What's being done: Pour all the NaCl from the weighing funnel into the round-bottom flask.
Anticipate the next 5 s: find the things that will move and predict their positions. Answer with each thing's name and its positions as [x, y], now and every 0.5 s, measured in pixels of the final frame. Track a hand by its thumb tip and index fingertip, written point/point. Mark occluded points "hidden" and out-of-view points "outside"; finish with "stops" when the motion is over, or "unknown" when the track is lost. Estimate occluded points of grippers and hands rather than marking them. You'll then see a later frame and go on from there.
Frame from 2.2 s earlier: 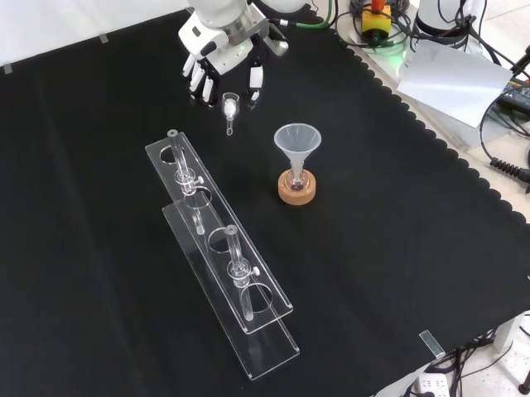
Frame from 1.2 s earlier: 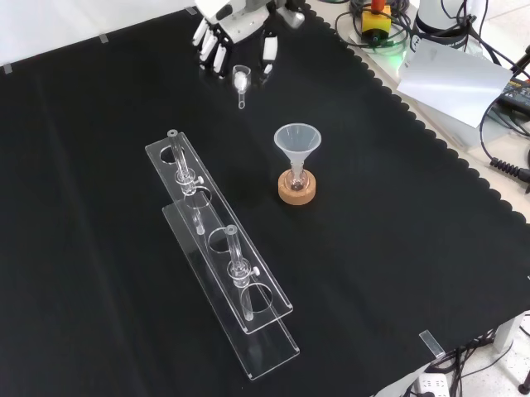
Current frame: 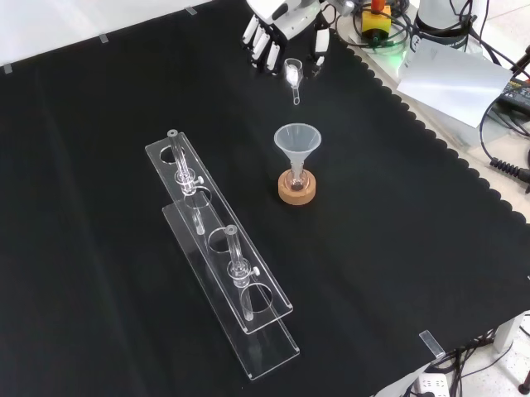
clear glass weighing funnel: [294, 77] [289, 87] [288, 91] [289, 95] [290, 90] [291, 92] [294, 100] stops
white five-fingered robot hand: [316, 72]/[275, 73] [311, 81]/[269, 84] [308, 84]/[268, 89] [310, 87]/[270, 94] [312, 82]/[270, 89] [313, 84]/[271, 92] [314, 92]/[274, 101] stops

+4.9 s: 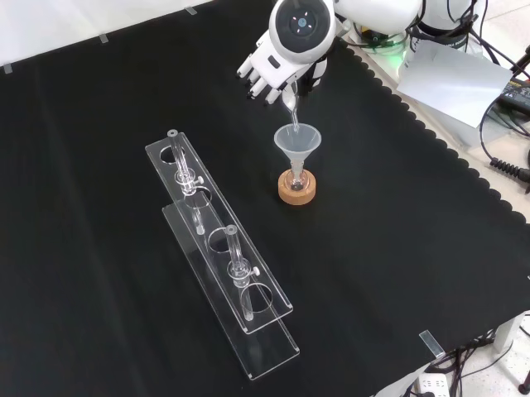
clear glass weighing funnel: [291, 102] [292, 102] [293, 102] [293, 102] [293, 102] [295, 102] [297, 104] [297, 105] [298, 106] stops
white five-fingered robot hand: [311, 92]/[272, 102] [311, 92]/[272, 103] [311, 92]/[273, 104] [311, 92]/[273, 104] [311, 92]/[272, 105] [312, 94]/[274, 108] [313, 96]/[276, 112] [314, 98]/[277, 114] [314, 98]/[278, 114] stops

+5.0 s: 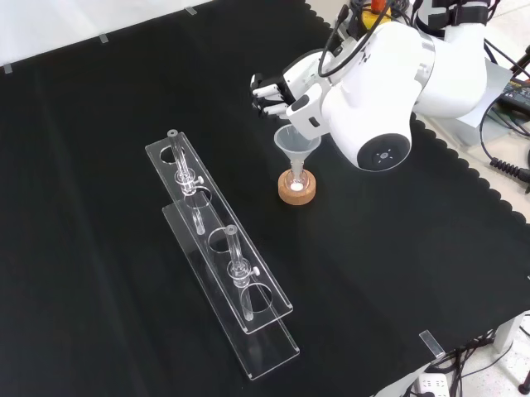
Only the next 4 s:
clear glass weighing funnel: [300, 109] [298, 107] [295, 103] [292, 100] [289, 98] [286, 96] [284, 98] [281, 95] [274, 92]
white five-fingered robot hand: [316, 101]/[280, 117] [315, 99]/[279, 115] [312, 94]/[274, 111] [309, 91]/[271, 107] [308, 87]/[268, 101] [306, 84]/[265, 95] [303, 85]/[263, 97] [301, 84]/[260, 94] [295, 83]/[253, 92]

